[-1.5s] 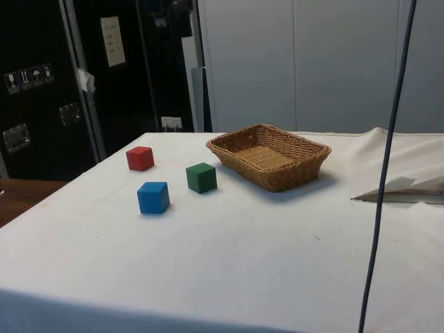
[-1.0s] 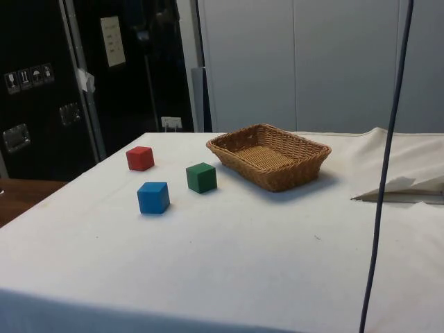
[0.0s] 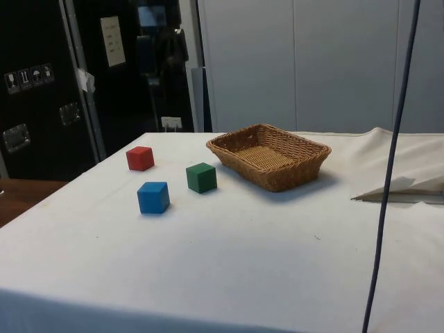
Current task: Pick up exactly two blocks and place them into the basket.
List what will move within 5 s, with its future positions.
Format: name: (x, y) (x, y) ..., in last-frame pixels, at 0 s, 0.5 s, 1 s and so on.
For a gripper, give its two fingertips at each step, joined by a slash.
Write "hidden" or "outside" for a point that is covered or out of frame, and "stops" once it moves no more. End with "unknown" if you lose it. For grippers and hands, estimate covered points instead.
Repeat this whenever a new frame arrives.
blue block: (153, 198) (153, 198) (153, 198) (153, 198) (153, 198) (153, 198) (153, 196) (152, 193) (152, 191) (153, 167) (162, 143)
black two-finger gripper: (157, 96)/(176, 86) (149, 118)/(169, 105) (140, 139)/(161, 123) (136, 159)/(156, 141) (139, 177)/(155, 158) (142, 190)/(155, 170) (143, 194)/(155, 175) (144, 195)/(154, 178) (145, 195)/(153, 180) (146, 172)/(155, 158) (155, 147)/(164, 135)

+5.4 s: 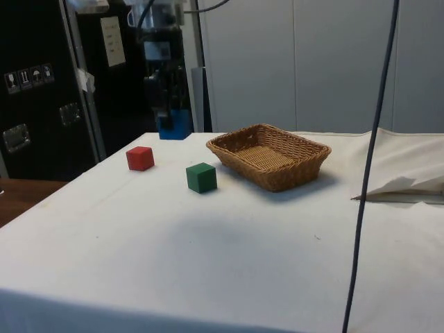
blue block: (174, 124) (201, 114) (226, 108) (248, 111) (267, 125) (278, 140) (282, 150) (282, 155) stops
black two-finger gripper: (167, 128)/(176, 117) (195, 117)/(203, 108) (221, 111)/(227, 102) (243, 114)/(248, 104) (263, 128)/(268, 117) (274, 144)/(278, 133) (278, 153)/(283, 140) (275, 152)/(284, 138) (270, 144)/(282, 130) (255, 133)/(268, 120) (237, 131)/(252, 118)

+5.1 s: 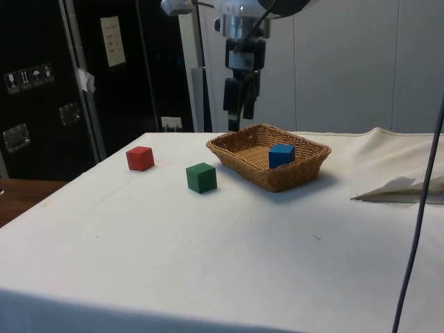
green block: (201, 178) (201, 178) (201, 178) (201, 178) (201, 178) (201, 178) (201, 178) (199, 178) (198, 179) (204, 157) (216, 142)
black two-finger gripper: (234, 130)/(248, 118) (216, 134)/(233, 120) (201, 145)/(218, 131) (194, 159)/(211, 145) (185, 167)/(204, 153) (190, 174)/(208, 159) (192, 179)/(209, 164) (192, 182)/(206, 168) (191, 186)/(204, 172) (196, 164)/(210, 151) (210, 148)/(221, 137)

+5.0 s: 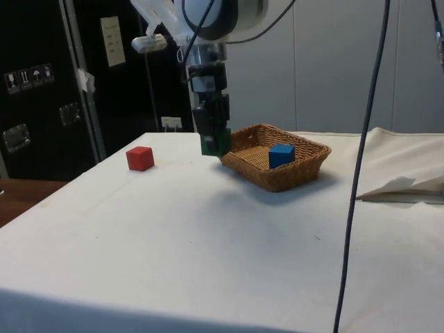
green block: (216, 142) (227, 133) (238, 135) (243, 138) (247, 140) (249, 142) (250, 145) stops
black two-finger gripper: (210, 148)/(221, 137) (223, 139)/(231, 128) (234, 141)/(241, 129) (242, 143)/(247, 131) (246, 146)/(250, 133) (247, 146)/(253, 134) (247, 142)/(254, 131) (239, 134)/(248, 124) (227, 124)/(237, 115) (214, 118)/(225, 108) (198, 120)/(210, 110)

